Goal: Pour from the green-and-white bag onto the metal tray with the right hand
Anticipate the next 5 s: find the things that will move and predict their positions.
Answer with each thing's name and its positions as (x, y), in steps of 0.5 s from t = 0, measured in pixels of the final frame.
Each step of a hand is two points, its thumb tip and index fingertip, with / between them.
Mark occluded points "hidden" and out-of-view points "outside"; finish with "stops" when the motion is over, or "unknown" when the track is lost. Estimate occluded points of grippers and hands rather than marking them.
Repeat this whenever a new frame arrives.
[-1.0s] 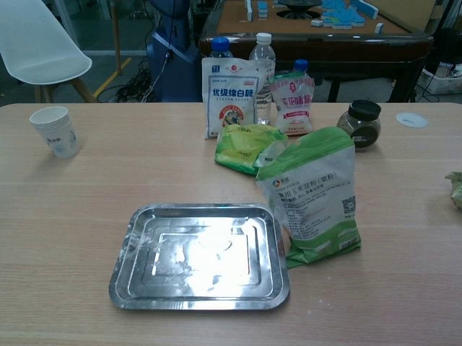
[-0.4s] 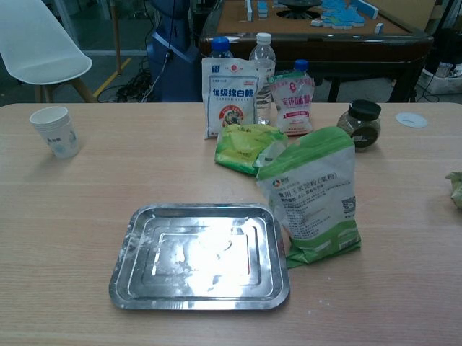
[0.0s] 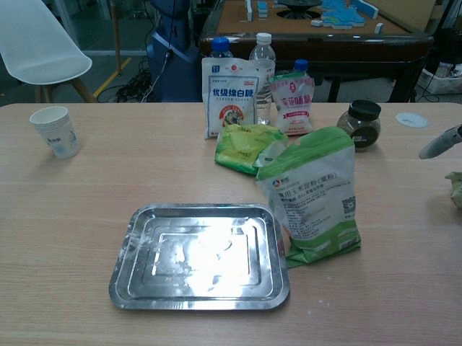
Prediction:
green-and-white cornstarch bag: (314, 196) (314, 196) (314, 196) (312, 199) (302, 204) (288, 192) (270, 184) (255, 186) (257, 189) (268, 185) (277, 188)
right robot hand: (461, 207)/(422, 156) (389, 221)/(358, 174) (357, 234)/(331, 187) (343, 230)/(325, 198) (330, 208)/(323, 197) (315, 193)/(308, 182) (289, 182)/(280, 171) (269, 180)/(258, 169) (269, 183)/(258, 171) (283, 182)/(274, 169) (295, 188)/(289, 177)

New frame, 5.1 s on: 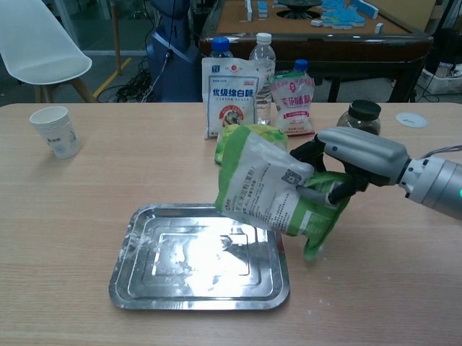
green-and-white cornstarch bag: (279, 189) (279, 205) (292, 225) (289, 222) (308, 213) (339, 223) (366, 236) (370, 238) (382, 242) (408, 248) (414, 249)
right robot hand: (297, 190)/(292, 178) (300, 207)/(295, 193) (306, 231)/(295, 197) (298, 211)/(296, 193) (315, 199)/(321, 191) (347, 214)/(355, 206) (378, 241)/(377, 220) (397, 255)/(390, 221) outside outside outside

